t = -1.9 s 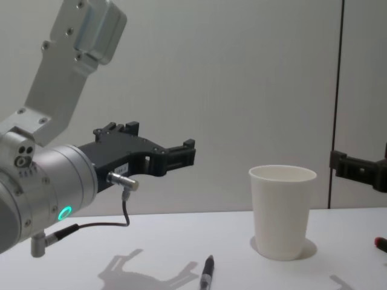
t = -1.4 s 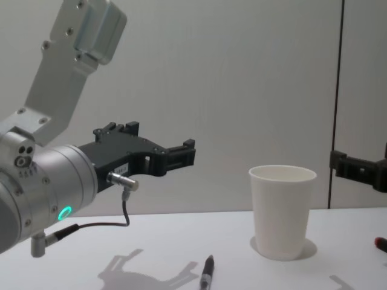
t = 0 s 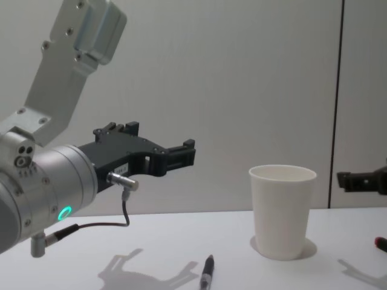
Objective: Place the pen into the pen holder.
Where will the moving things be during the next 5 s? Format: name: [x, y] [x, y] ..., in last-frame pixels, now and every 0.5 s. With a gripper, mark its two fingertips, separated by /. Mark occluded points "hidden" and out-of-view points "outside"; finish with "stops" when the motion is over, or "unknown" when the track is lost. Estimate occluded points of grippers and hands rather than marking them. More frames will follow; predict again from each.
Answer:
right gripper: [341, 179]/[386, 165] [347, 196]/[386, 181] [353, 213]/[386, 196] [358, 228]/[386, 211] [356, 240]/[386, 221] [358, 245]/[386, 226] [361, 248]/[386, 229] [363, 252]/[386, 232] [365, 253]/[386, 234] [367, 253]/[386, 236] [368, 253]/[386, 238]

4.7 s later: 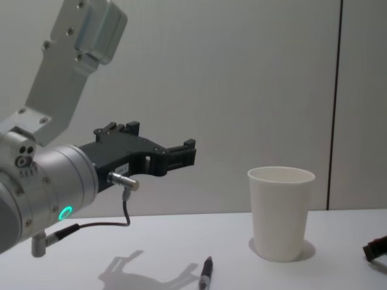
black marker with red ends: [382, 245] [381, 246] [380, 247] [379, 248] [378, 249] [378, 249] [376, 238] [371, 199] [364, 144] [357, 90] [331, 81]
right gripper: [367, 253]/[386, 237] [369, 253]/[386, 239] [371, 253]/[386, 241] [374, 252]/[385, 244] [376, 251]/[383, 245] [377, 251]/[383, 245] [372, 237]/[378, 232] [360, 190]/[368, 185] [347, 126]/[355, 122] [334, 63]/[342, 59] [309, 52]/[317, 48]

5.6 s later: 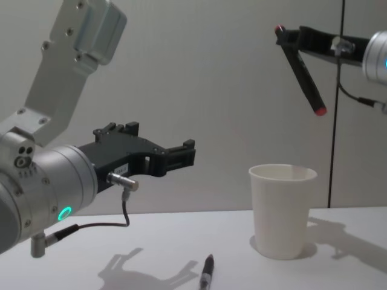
black marker with red ends: [301, 71] [304, 77] [301, 89] [290, 106] [282, 125] [275, 149] [270, 180] [276, 191] stops
right gripper: [280, 39]/[288, 36] [282, 45]/[291, 42] [279, 56]/[288, 53] [269, 76]/[279, 72] [261, 95]/[270, 91] [254, 106]/[268, 103] [248, 109]/[272, 108] [241, 111]/[279, 109] [280, 85]/[324, 85] [331, 53]/[377, 54] [380, 47]/[386, 50]

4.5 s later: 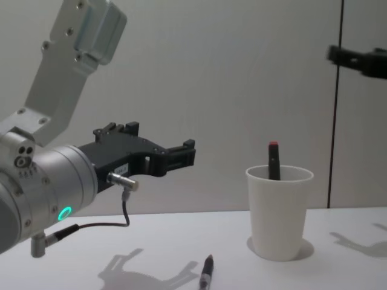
left gripper: [134, 126]/[191, 146] [134, 126]/[191, 146] [134, 126]/[191, 146] [127, 154]/[184, 171] [119, 182]/[177, 197] [128, 195]/[185, 209] [140, 204]/[197, 218] [173, 240]/[236, 256] [181, 252]/[247, 274] [179, 265]/[245, 289] [173, 278]/[238, 289]
right gripper: [331, 53]/[377, 54] [380, 47]/[386, 50] outside outside outside outside outside outside outside outside outside

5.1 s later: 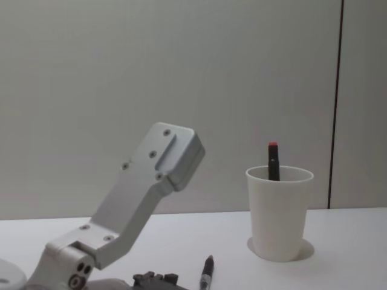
left gripper: [172, 281]/[236, 289] [171, 282]/[228, 289] [180, 286]/[209, 289] [184, 289]/[197, 289] stops

